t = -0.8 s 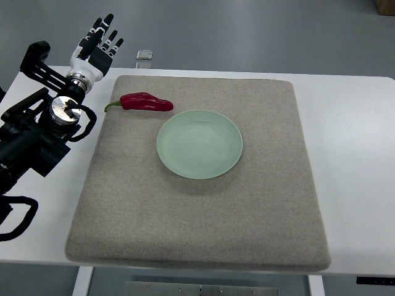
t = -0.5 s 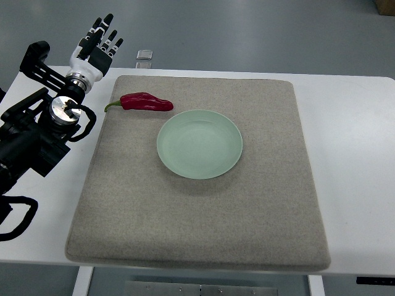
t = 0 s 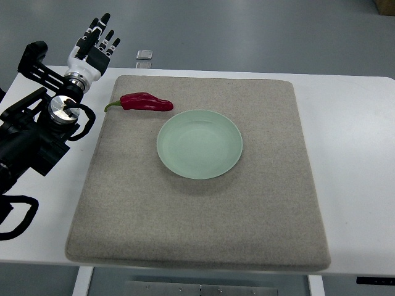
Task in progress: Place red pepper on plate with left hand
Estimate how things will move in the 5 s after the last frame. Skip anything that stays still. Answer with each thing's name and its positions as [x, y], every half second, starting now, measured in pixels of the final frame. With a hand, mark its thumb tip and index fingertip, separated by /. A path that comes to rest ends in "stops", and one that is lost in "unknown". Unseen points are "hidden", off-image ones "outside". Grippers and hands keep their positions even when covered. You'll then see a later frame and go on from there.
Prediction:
red pepper: [143, 102] [143, 102] [143, 102] [143, 102] [143, 102] [143, 102] [143, 102] [143, 103] [142, 107] [142, 110] [164, 114]
black and white robot hand: [107, 14]/[96, 19] [118, 19]/[103, 18] [136, 28]/[119, 11] [155, 56]/[145, 22] [150, 87]/[154, 47] [141, 110]/[154, 69] [144, 120]/[159, 83] [148, 124]/[163, 89] [148, 119]/[160, 99] [149, 116]/[158, 106] [170, 121]/[180, 111]

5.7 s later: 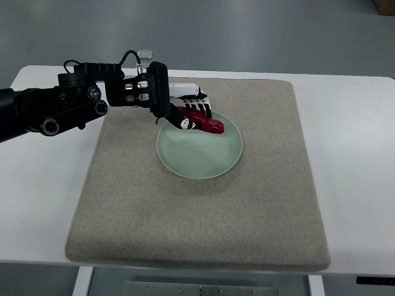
red pepper: [194, 120] [196, 135] [200, 130] stops
black and white robot hand: [199, 127]/[210, 117] [204, 137]/[218, 124] [201, 135]/[220, 116] [178, 97]/[183, 75] [154, 59]/[146, 34] [134, 27]/[116, 1] [132, 21]/[113, 9] [127, 8]/[113, 3] [119, 11]/[105, 9] [125, 16]/[110, 14] [128, 18]/[112, 16]

